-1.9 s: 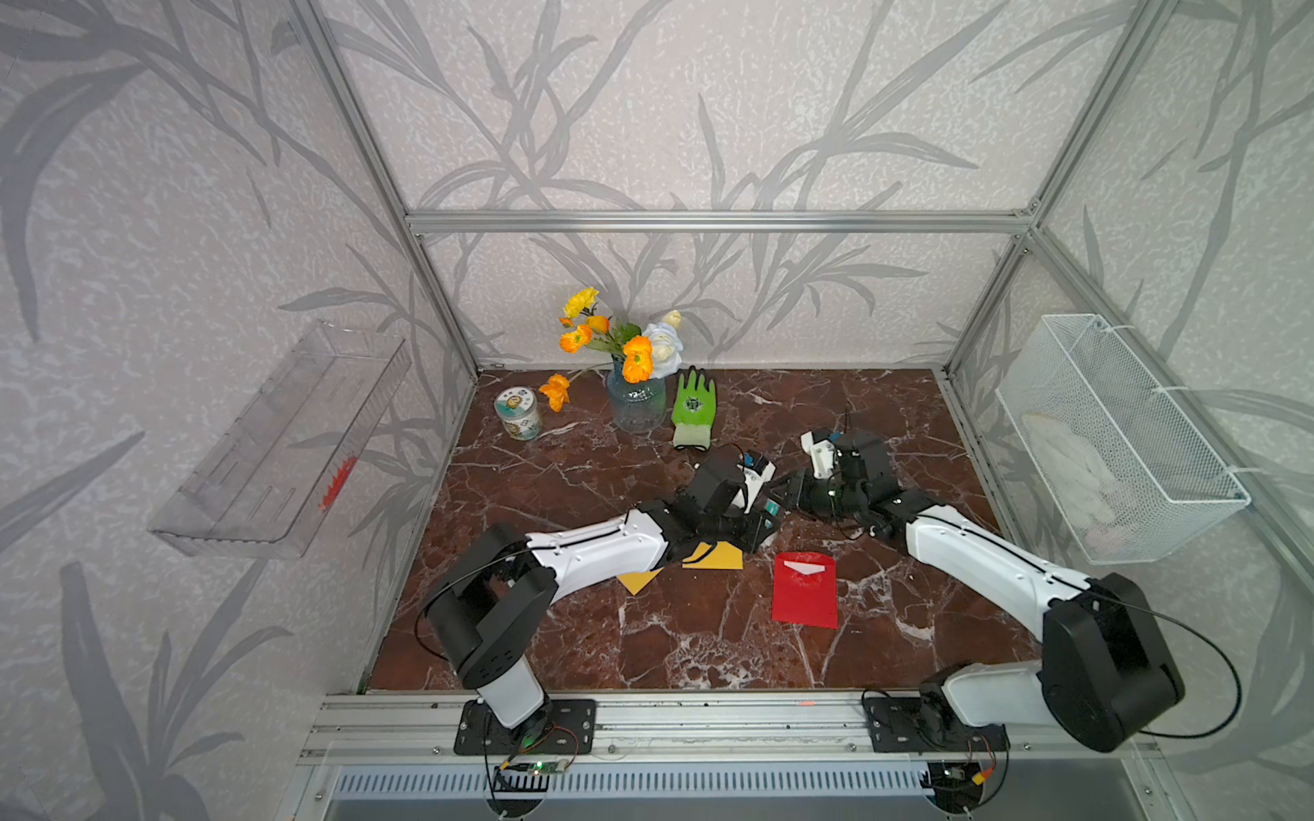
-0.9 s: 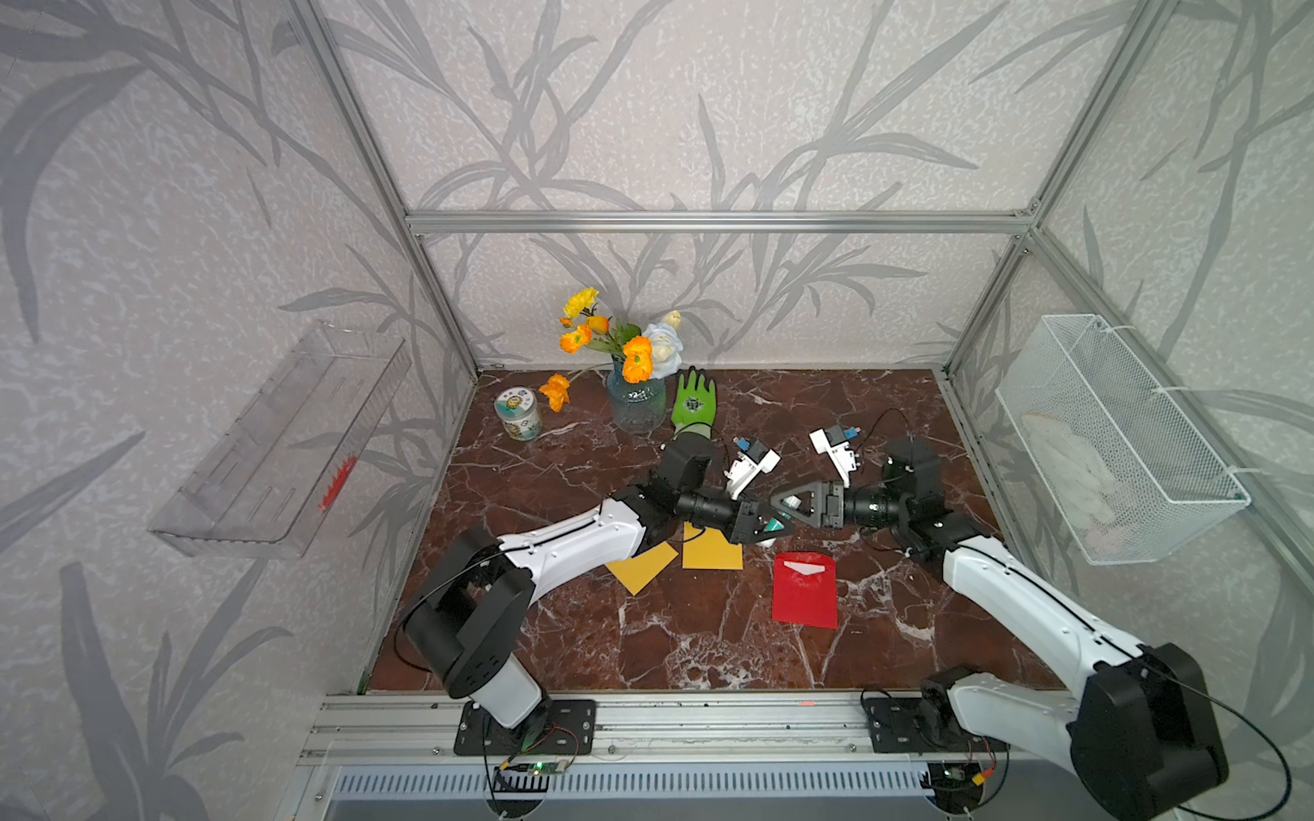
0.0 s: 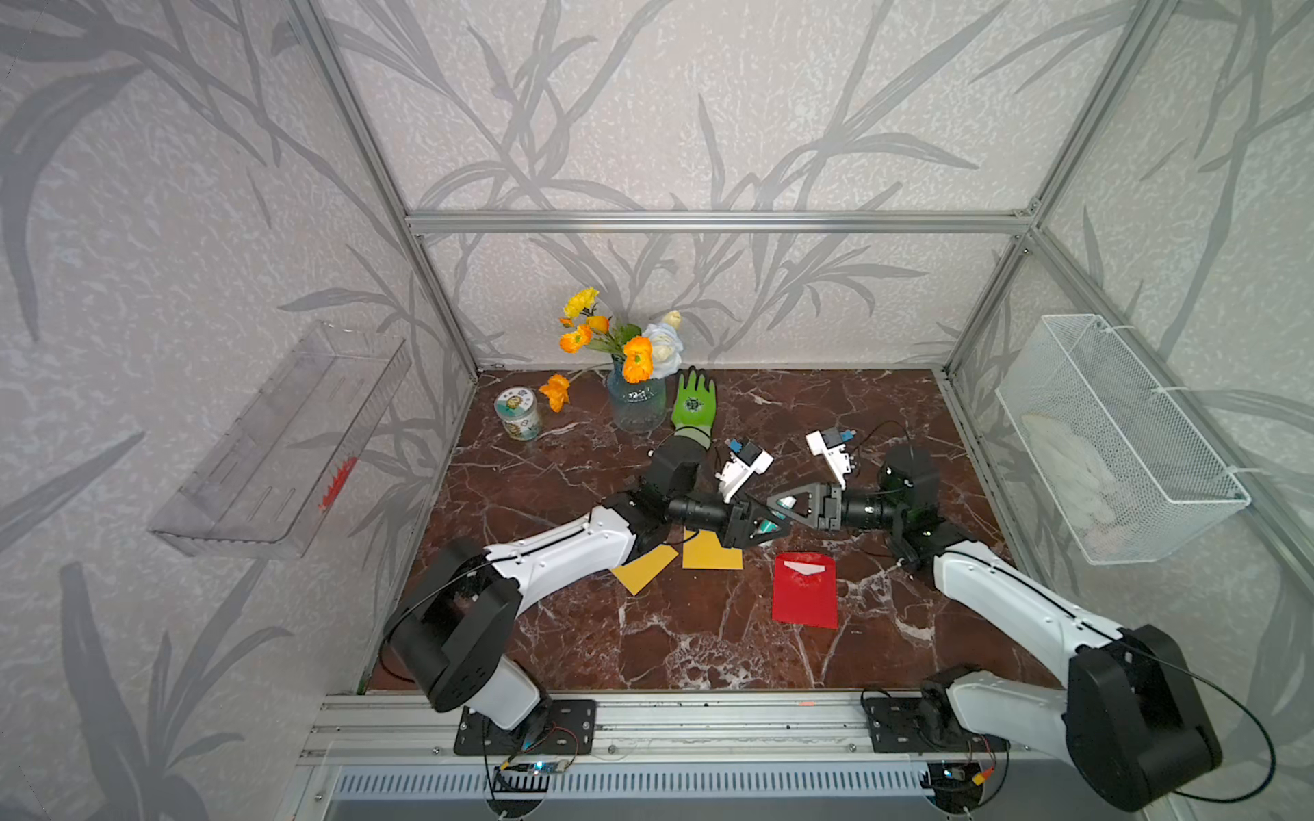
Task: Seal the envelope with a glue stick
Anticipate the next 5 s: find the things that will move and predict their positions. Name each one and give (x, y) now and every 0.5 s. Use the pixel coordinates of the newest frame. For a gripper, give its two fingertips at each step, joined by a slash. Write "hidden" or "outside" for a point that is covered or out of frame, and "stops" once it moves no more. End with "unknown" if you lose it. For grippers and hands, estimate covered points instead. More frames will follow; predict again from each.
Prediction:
green and white glue stick: (774, 519) (776, 517) (778, 517) (778, 518) (783, 516) (786, 533) (813, 559) (818, 569) stops
robot's left gripper: (782, 522)/(790, 532) (775, 523)/(783, 533) (776, 529)/(779, 534) (775, 531)/(778, 536) (767, 521)/(778, 535) (732, 495)/(745, 500) (749, 552)/(749, 552) (778, 577)/(779, 578) (792, 583)/(792, 584) (787, 593)/(788, 594) (788, 593)/(788, 593)
robot's right gripper: (766, 502)/(767, 501) (771, 499)/(772, 498) (770, 507)/(772, 504) (765, 511)/(767, 509) (765, 514)/(767, 512) (770, 519)/(778, 516) (805, 545)/(817, 542) (811, 570)/(822, 567) (807, 556)/(818, 553) stops

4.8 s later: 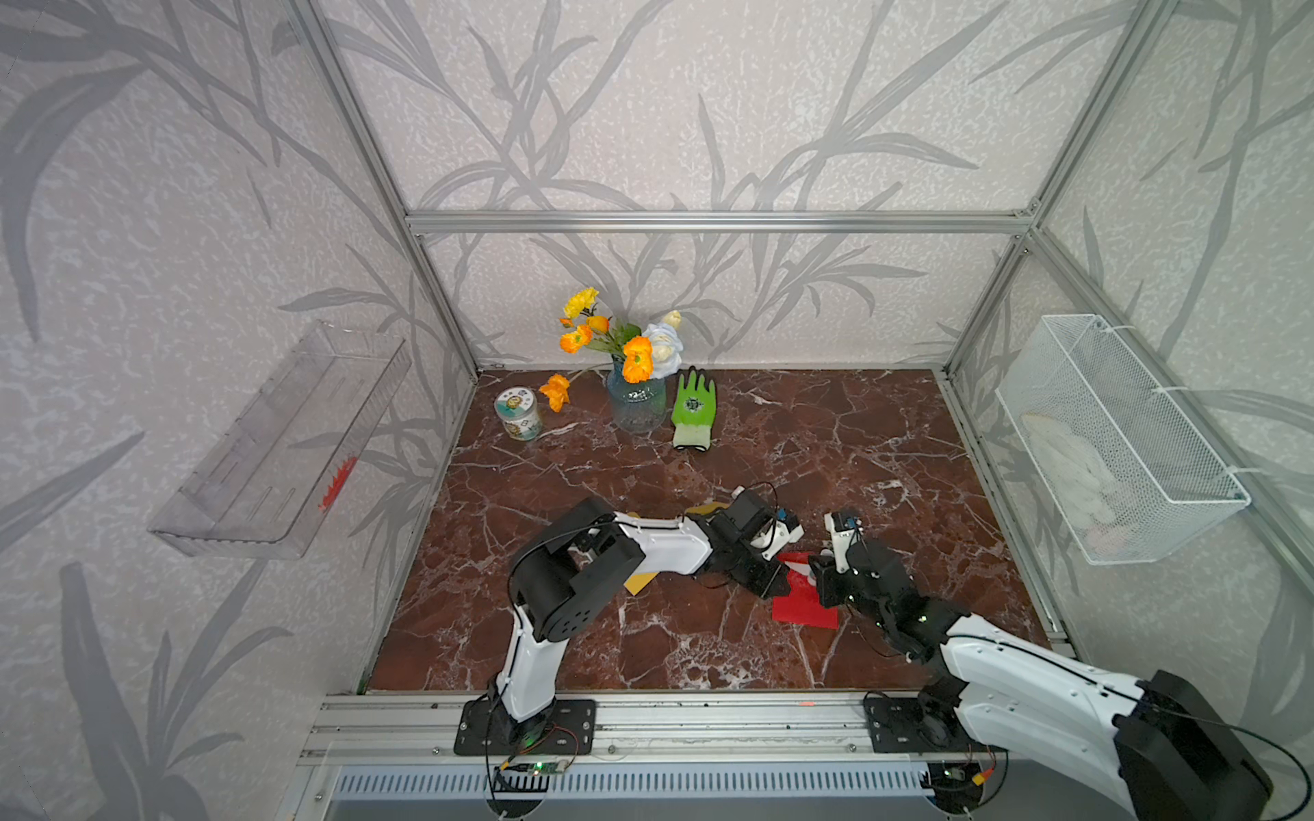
robot's right gripper: (809, 559)/(820, 557) (799, 560)/(810, 557) (793, 556)/(803, 553) (791, 552)/(801, 549) (802, 549)/(813, 547) (799, 553)/(810, 550) (799, 553)/(810, 550) (798, 554)/(809, 551) (796, 558)/(807, 554) (784, 550)/(794, 547) (784, 547)/(795, 545)

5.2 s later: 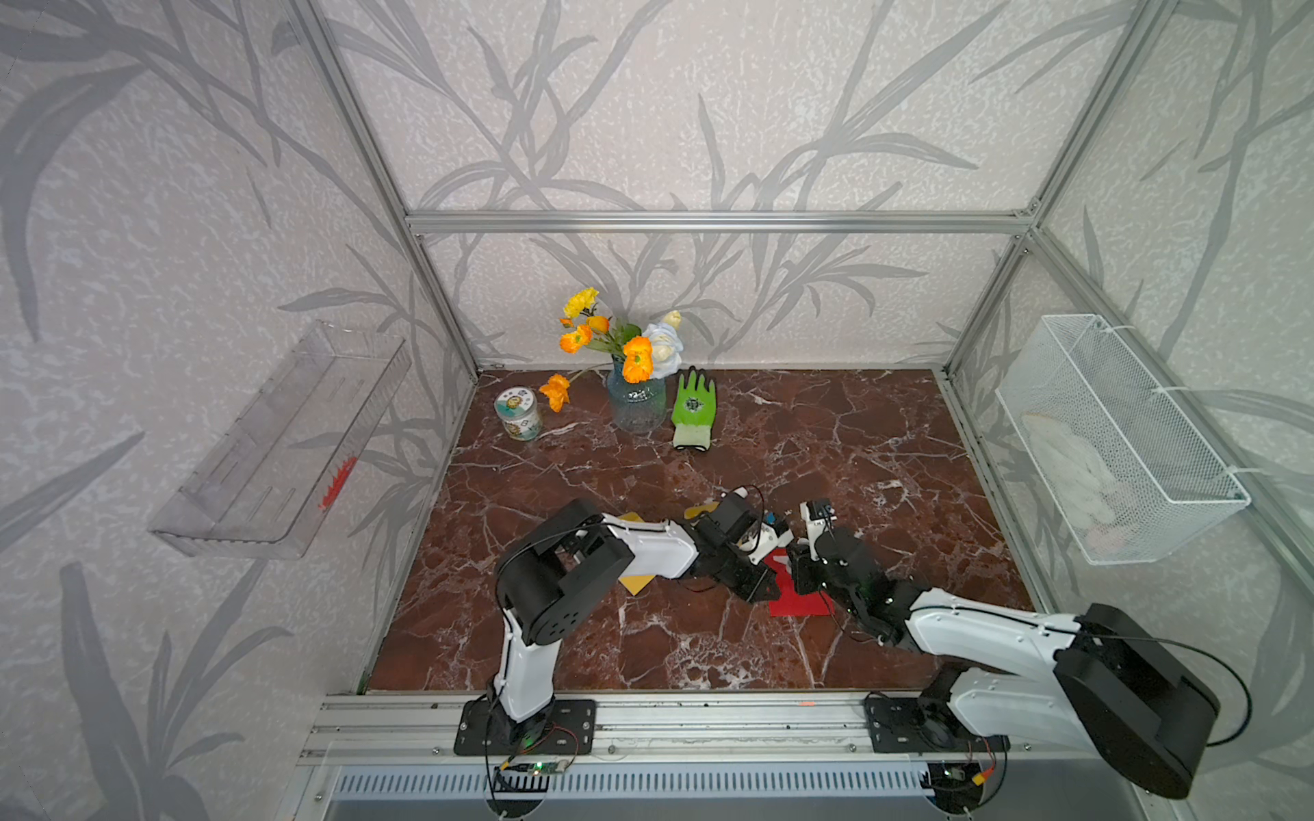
green and white glue stick: (797, 558) (806, 561) (815, 564) (830, 555) (843, 549) (849, 548) (850, 550) (848, 554) (845, 558) stops
robot's left gripper: (777, 596)/(777, 596) (776, 594)/(777, 594) (775, 592)/(776, 592) (773, 586)/(773, 587) (767, 546)/(783, 548) (775, 524)/(800, 525) (782, 533)/(796, 552) (795, 534)/(803, 554) (802, 552)/(807, 564) (800, 554)/(800, 555) (775, 533)/(776, 534)
robot's right gripper: (789, 548)/(800, 546) (801, 548)/(813, 547) (813, 552)/(825, 552) (829, 531)/(840, 533) (838, 533)/(849, 535) (848, 531)/(860, 534) (848, 534)/(858, 538) (843, 540)/(852, 544) (842, 543)/(850, 547) stops

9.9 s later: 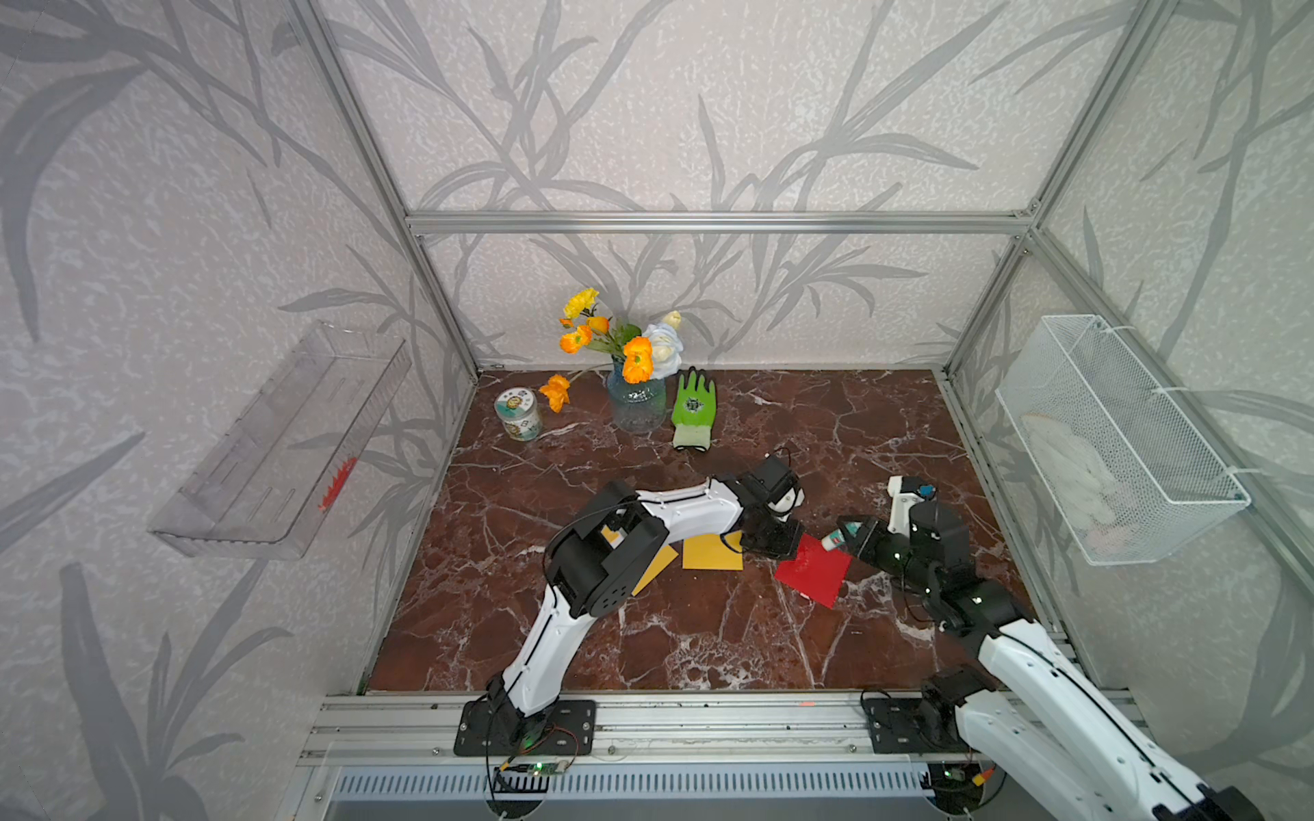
green and white glue stick: (842, 536) (846, 550) (846, 554) (850, 560) (856, 560) (855, 561) stops
robot's right gripper: (839, 520)/(848, 525) (842, 534)/(851, 539) (843, 539)/(852, 544) (845, 545)/(855, 550) (853, 545)/(863, 550) (853, 545)/(862, 551) stops

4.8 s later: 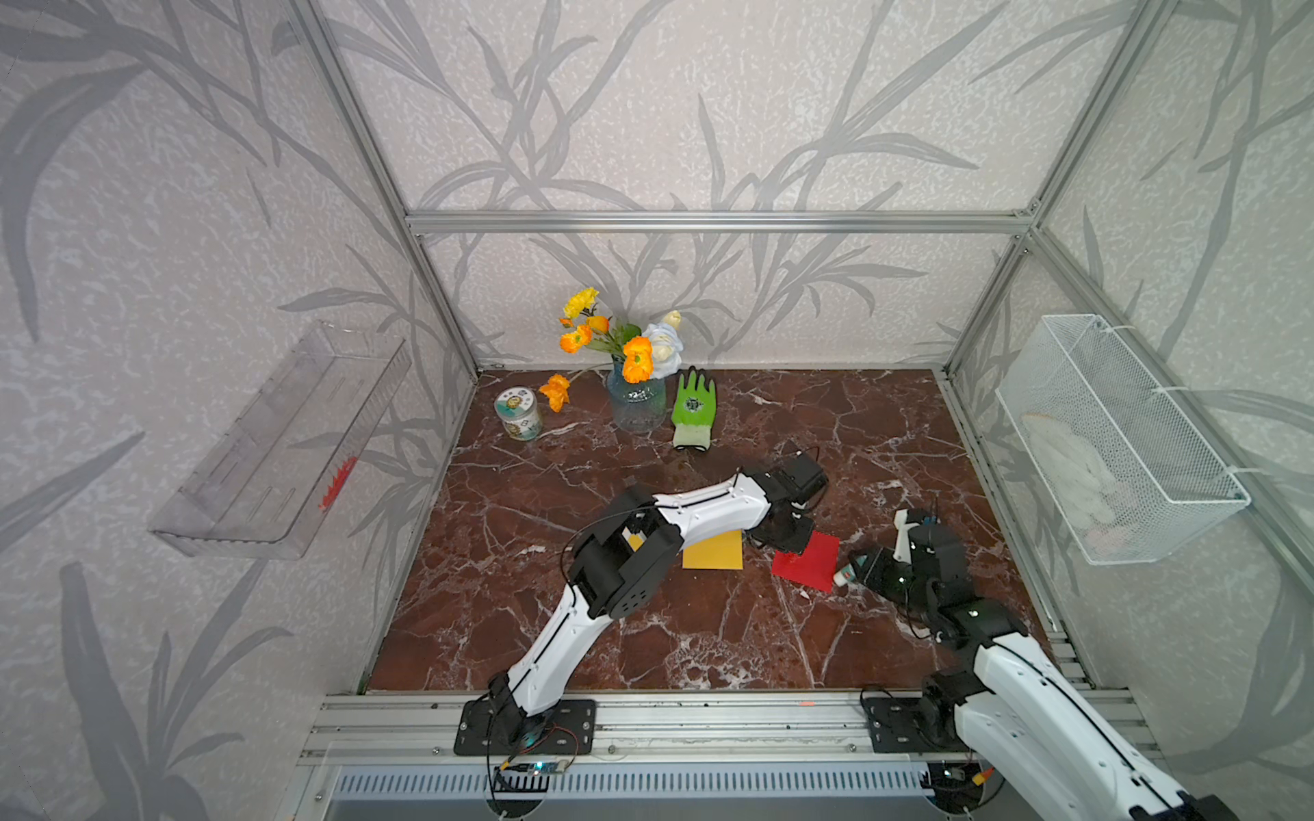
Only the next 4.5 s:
robot's left gripper: (790, 545)/(791, 546) (791, 545)/(792, 545) (784, 539)/(785, 539) (782, 546)/(783, 546) (782, 547)/(783, 547) (782, 551)/(783, 551) (782, 552)/(782, 553) (767, 546)/(776, 548) (775, 531)/(786, 532) (746, 530)/(757, 530)

